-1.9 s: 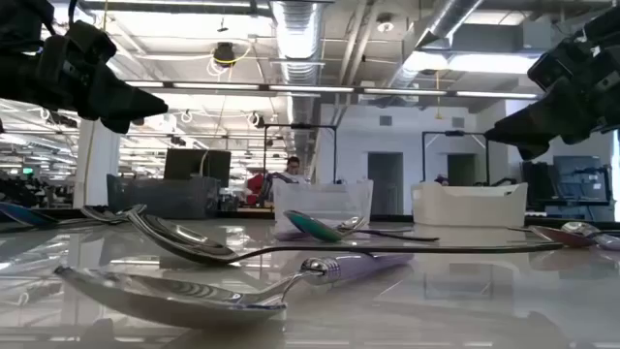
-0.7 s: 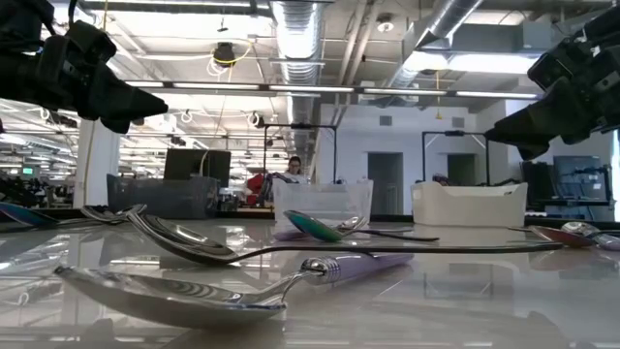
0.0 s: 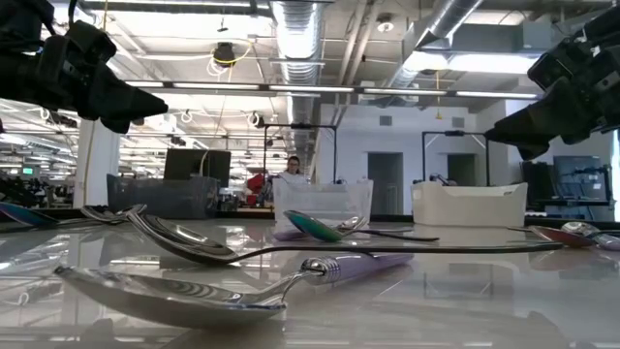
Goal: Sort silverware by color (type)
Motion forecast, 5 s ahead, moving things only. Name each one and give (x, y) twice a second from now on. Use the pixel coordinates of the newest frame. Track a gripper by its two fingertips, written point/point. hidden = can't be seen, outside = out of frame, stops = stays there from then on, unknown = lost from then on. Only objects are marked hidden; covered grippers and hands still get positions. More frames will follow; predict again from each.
silver spoon: (566, 232) (566, 232) (566, 232) (566, 232) (566, 232) (566, 232) (566, 232) (555, 217) (516, 167) (475, 131) (462, 156)
iridescent spoon: (573, 237) (573, 237) (573, 237) (573, 237) (573, 237) (573, 237) (573, 237) (571, 237) (557, 234) (543, 231) (544, 232)
robot's left gripper: (165, 107)/(162, 104) (165, 107)/(162, 104) (169, 104)/(167, 100) (184, 75)/(184, 72) (213, 91)/(213, 90) (216, 94)/(217, 91) (216, 96)/(217, 92) (216, 97)/(217, 93) (215, 98)/(217, 95) (214, 103)/(215, 100) (214, 105)/(215, 100)
robot's right gripper: (495, 134)/(486, 142) (495, 134)/(486, 142) (477, 94)/(472, 104) (462, 92)/(457, 102) (561, 174)/(566, 178) (551, 214)/(554, 211) (560, 245)/(557, 236) (557, 243)/(556, 243) (466, 150)/(466, 150) (424, 92)/(425, 92) (431, 157)/(431, 157)

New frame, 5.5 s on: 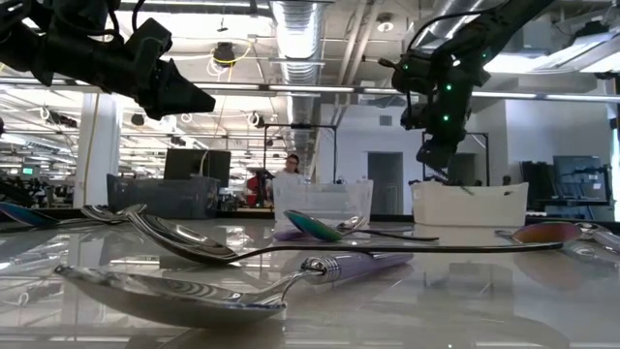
silver spoon: (112, 216) (112, 216) (112, 216) (112, 216) (112, 216) (112, 216) (112, 216) (146, 194) (179, 171) (304, 94) (397, 120)
robot's left gripper: (213, 105)/(215, 101) (213, 106)/(215, 102) (212, 110)/(213, 107) (211, 114)/(210, 109) (162, 165)/(160, 160) (123, 208)/(107, 207) (138, 215)/(123, 217) (129, 227)/(119, 229) (170, 185)/(170, 186) (320, 92)/(320, 92) (412, 109)/(412, 109)
robot's right gripper: (438, 167)/(440, 162) (445, 158)/(450, 145) (463, 153)/(470, 155) (515, 168)/(521, 169) (446, 157)/(438, 163) (432, 158)/(422, 162) (425, 156)/(416, 161) (425, 156)/(416, 161) (444, 161)/(431, 163) (506, 111)/(491, 114) (531, 92)/(521, 92)

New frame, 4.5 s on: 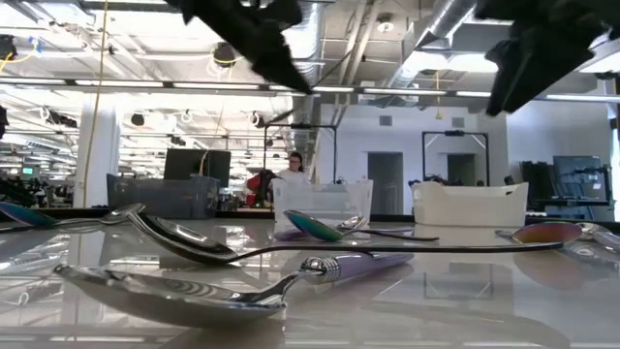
silver spoon: (304, 94) (397, 120) (446, 140) (452, 129) (441, 135) (434, 140) (421, 126) (392, 122) (360, 119) (330, 115) (301, 110)
robot's left gripper: (320, 92)/(320, 92) (412, 109)/(412, 109) (453, 133)/(453, 133) (456, 127)/(456, 127) (448, 130)/(448, 130) (444, 135)/(444, 135) (426, 122)/(426, 122) (414, 127)/(414, 127) (355, 108)/(355, 108) (308, 101)/(308, 101) (291, 105)/(291, 105)
robot's right gripper: (506, 111)/(491, 114) (531, 92)/(521, 92) (545, 89)/(534, 89) (543, 90)/(533, 90) (541, 88)/(532, 90) (516, 82)/(521, 80) (510, 41)/(522, 53) (472, 49)/(483, 60) (436, 61)/(445, 74) (381, 55)/(388, 71) (337, 61)/(342, 80)

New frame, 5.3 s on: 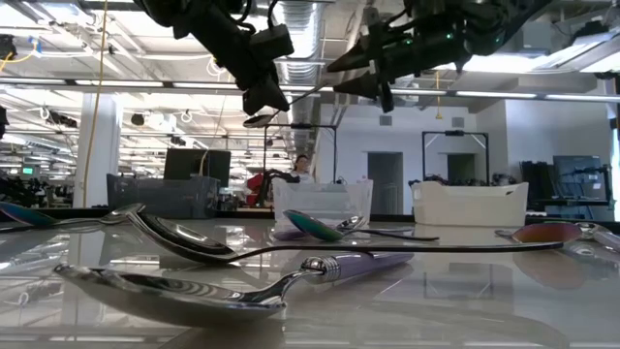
silver spoon: (283, 108) (283, 108) (281, 110) (293, 115) (366, 124) (425, 132) hidden hidden hidden hidden hidden
robot's left gripper: (289, 106)/(289, 106) (290, 106)/(290, 106) (288, 108)/(288, 108) (286, 111)/(286, 112) (276, 102)/(276, 110) (254, 89)/(255, 93) (255, 95)/(256, 99) (255, 95)/(256, 99) (256, 105)/(254, 106) (250, 116)/(242, 111) (250, 118)/(243, 113)
robot's right gripper: (327, 71)/(333, 90) (321, 75)/(327, 92) (310, 91)/(313, 97) (312, 98)/(312, 98) (343, 117)/(343, 117) (459, 111)/(460, 111) (449, 141)/(450, 141) (450, 143)/(461, 146) (436, 95)/(441, 109) (443, 83)/(431, 102) (431, 67)/(415, 88)

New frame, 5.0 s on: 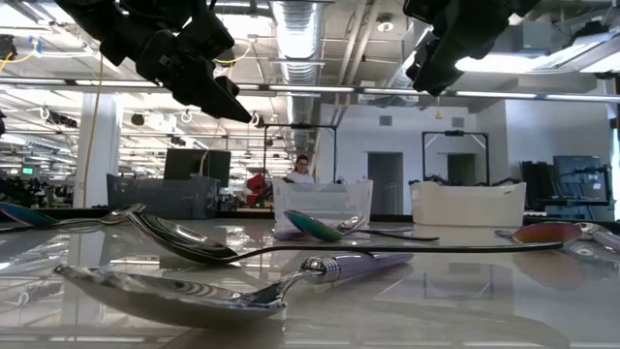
iridescent spoon: (347, 231) (347, 231) (347, 231) (347, 231) (347, 231) (347, 231) (347, 231) (345, 230) (337, 229) (347, 235) (358, 240)
lavender-handled spoon: (316, 231) (316, 231) (316, 231) (316, 231) (316, 231) (316, 231) (316, 231) (316, 227) (317, 215) (306, 199) (295, 184)
silver spoon: (364, 228) (364, 228) (364, 228) (364, 228) (364, 228) (364, 228) (364, 228) (363, 226) (360, 219) (363, 216) (366, 213)
robot's left gripper: (250, 118)/(243, 113) (238, 131)/(232, 124) (219, 131)/(212, 118) (191, 139)/(180, 126) (202, 144)/(194, 136) (193, 151)/(185, 144) (203, 148)/(199, 141) (208, 145)/(204, 139) (208, 146)/(204, 141) (193, 157)/(189, 153) (191, 158)/(187, 153)
robot's right gripper: (431, 67)/(415, 88) (414, 45)/(400, 73) (549, 170)/(569, 176) (434, 53)/(431, 87) (361, 82)/(349, 89) (341, 131)/(329, 132) (334, 198)/(319, 194) (334, 236)/(318, 231) (320, 207)/(315, 208) (275, 108)/(272, 111) (277, 93)/(276, 97)

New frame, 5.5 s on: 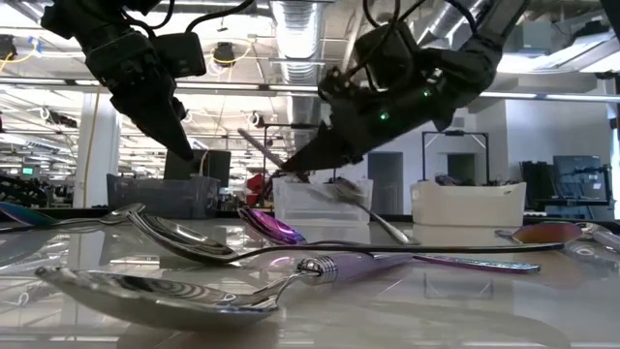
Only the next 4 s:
lavender-handled spoon: (285, 168) (288, 151) (312, 169) (321, 194) (321, 214) stops
silver spoon: (369, 210) (425, 227) stops
silver spoon: (85, 221) (85, 221) (85, 221) (85, 221) (85, 221) (85, 221) (85, 221) (96, 218) (192, 143)
robot's left gripper: (193, 157)/(188, 152) (194, 156)/(190, 152) (195, 154)/(191, 149) (197, 154)/(192, 150) (140, 176)/(141, 172) (97, 197)/(103, 197) (79, 228)/(82, 233) (98, 229)/(98, 230) (228, 133)/(228, 133)
robot's right gripper: (283, 162)/(283, 163) (294, 130)/(296, 129) (319, 171)/(319, 170) (328, 153)/(332, 150) (390, 71)/(377, 87) (424, 86)/(402, 101) (418, 88)/(398, 103) (418, 87)/(398, 102) (419, 82)/(400, 100)

